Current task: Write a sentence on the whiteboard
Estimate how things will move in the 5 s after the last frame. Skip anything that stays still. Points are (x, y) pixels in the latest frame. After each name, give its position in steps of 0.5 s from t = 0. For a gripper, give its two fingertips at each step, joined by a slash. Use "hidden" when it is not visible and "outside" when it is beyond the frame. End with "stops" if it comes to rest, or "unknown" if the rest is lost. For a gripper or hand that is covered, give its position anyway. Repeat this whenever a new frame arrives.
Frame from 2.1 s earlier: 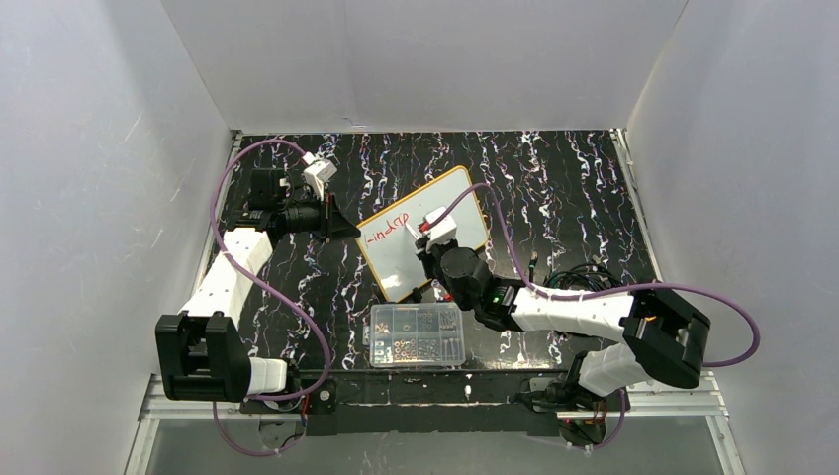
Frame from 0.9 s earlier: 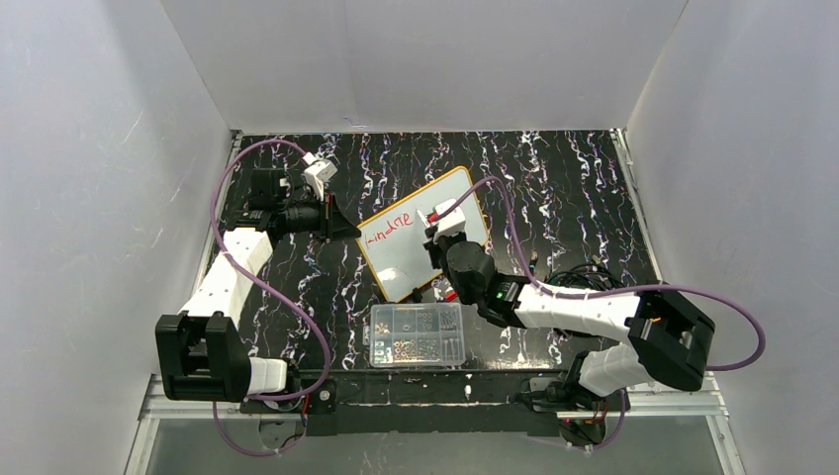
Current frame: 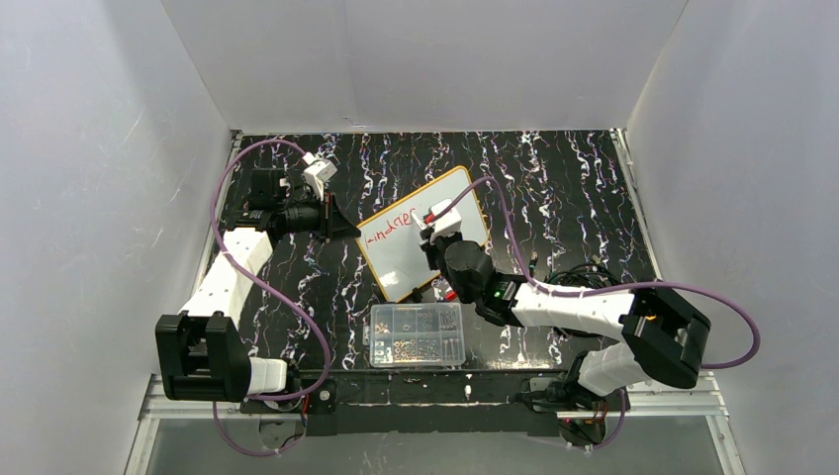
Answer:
white marker with red ink: (425, 232) (429, 234) (429, 235) (431, 236) (434, 230) (436, 226) (433, 228) (435, 232) (434, 234) (432, 237) (442, 228)
robot's right gripper: (423, 230)/(426, 229) (429, 232)/(431, 231) (428, 234)/(430, 233) (431, 234)/(434, 233) (438, 225)/(441, 224) (433, 224)/(435, 223) (430, 225)/(433, 224) (433, 230)/(436, 229) (435, 231)/(438, 230) (431, 236)/(434, 234) (443, 223)/(446, 222)

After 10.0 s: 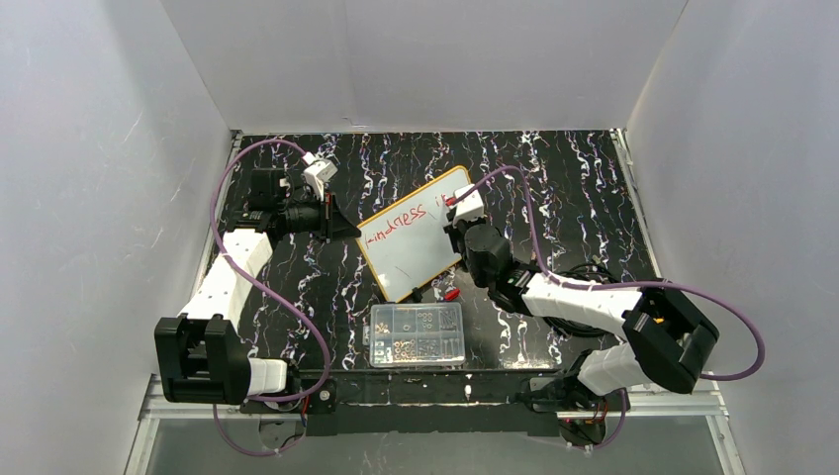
white marker with red ink: (451, 217) (453, 214) (451, 218) (448, 225) (444, 233) (418, 256) (397, 271) stops
robot's right gripper: (454, 214)/(456, 213) (456, 211)/(459, 210) (456, 212)/(459, 211) (458, 214)/(461, 213) (455, 217)/(458, 216) (408, 269)/(411, 267) (392, 268)/(395, 266) (392, 269)/(394, 267) (393, 272)/(395, 270) (396, 269)/(399, 267) (393, 275)/(395, 273)

